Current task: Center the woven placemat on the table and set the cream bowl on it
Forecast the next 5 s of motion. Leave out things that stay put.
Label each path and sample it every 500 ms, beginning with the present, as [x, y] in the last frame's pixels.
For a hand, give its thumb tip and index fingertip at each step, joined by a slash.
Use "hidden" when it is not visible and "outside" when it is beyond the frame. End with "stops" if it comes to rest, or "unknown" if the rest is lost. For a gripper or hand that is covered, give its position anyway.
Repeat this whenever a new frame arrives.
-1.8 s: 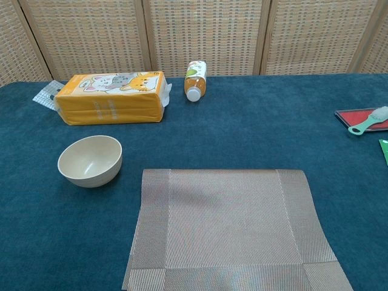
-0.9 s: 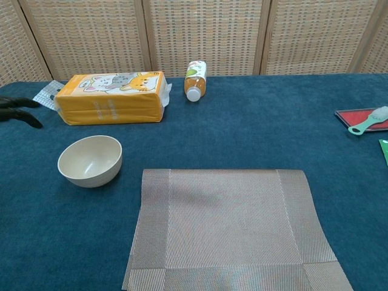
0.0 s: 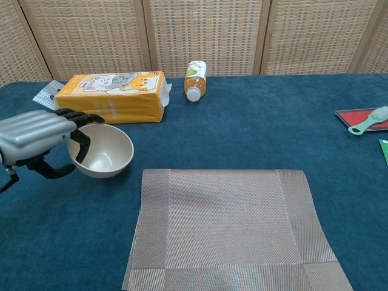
cream bowl: [101, 151] [41, 123] [18, 123] [10, 132] stops
woven placemat: [229, 230] [229, 230] [229, 230] [229, 230] [229, 230] [229, 230] [229, 230] [231, 230] [234, 228] [236, 226] [236, 221]
left robot hand: [75, 167]/[78, 162] [16, 139]/[19, 131] [1, 133]/[5, 98] [11, 152]/[24, 93] [56, 239]/[96, 201] [95, 290]/[135, 266] [117, 290]/[157, 272] [133, 290]/[172, 283] [151, 290]/[174, 288] [162, 285]/[167, 286] [191, 193]/[196, 191]

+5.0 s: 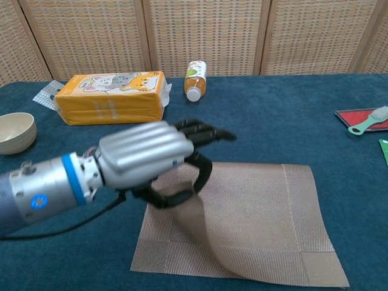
woven placemat: [236, 221] [229, 195] [212, 175] [180, 171] [180, 170] [180, 170] [180, 170] [180, 170] [175, 165] [168, 158] [171, 163]
left robot hand: [191, 193]/[196, 191] [168, 127]/[171, 123] [136, 83]/[142, 66] [76, 95]/[90, 36] [23, 92]/[36, 21] outside outside outside outside outside outside
right robot hand: outside outside outside outside outside [333, 202]/[261, 138] [298, 232]/[225, 186] [290, 238]/[220, 195] [272, 227]/[211, 193] [255, 209]/[214, 190] [253, 201]/[236, 200]

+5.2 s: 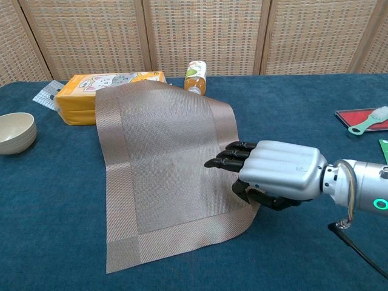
woven placemat: [175, 169] [226, 198] [276, 188] [276, 175] [276, 170] [276, 170] [276, 170] [278, 170] [280, 169] [282, 168] [286, 168]
left robot hand: outside outside outside outside [21, 58]/[27, 0] [93, 175]/[133, 135] [136, 191]/[171, 163] [160, 193]/[193, 167] [166, 194]/[199, 171] [171, 193]/[202, 172] [183, 188]/[209, 172]
right robot hand: [249, 193]/[249, 202] [324, 200]/[321, 204] [367, 133]/[358, 136] [382, 103]/[340, 68] [387, 79]/[364, 27] outside outside outside outside outside outside

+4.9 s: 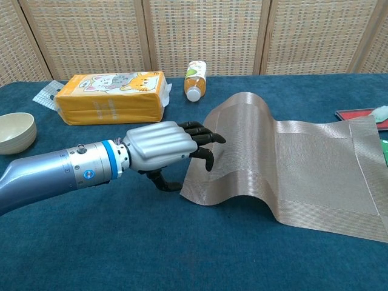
woven placemat: [286, 168] [287, 168] [289, 167] [289, 168] [289, 168] [290, 168] [289, 168] [273, 174] [242, 185] [210, 196] [188, 204]
left robot hand: [182, 187]/[209, 170] [188, 191]/[213, 177] [195, 190]/[214, 183] [197, 192]/[206, 191] [199, 191]/[203, 192] [202, 189]/[205, 190] [196, 186]/[199, 188] [159, 179]/[163, 182] [110, 190]/[114, 193] [68, 217]/[72, 221] [39, 239]/[42, 244]

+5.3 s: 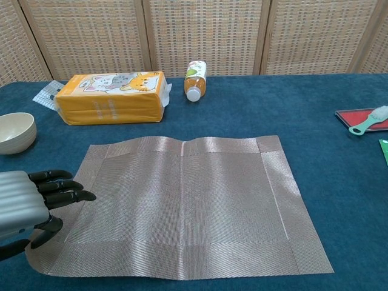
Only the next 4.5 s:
cream bowl: [8, 133] [8, 133] [8, 133] [8, 133] [11, 133] [27, 117] [100, 146] [169, 181] stops
left robot hand: [29, 242]/[33, 247] [6, 201]/[23, 165] [0, 155]/[5, 110] [0, 153]/[8, 125] [2, 153]/[6, 140] [10, 136]/[10, 129] [75, 164]/[76, 159] [134, 197]/[145, 182] [100, 168]/[140, 110] [18, 25]/[33, 0]

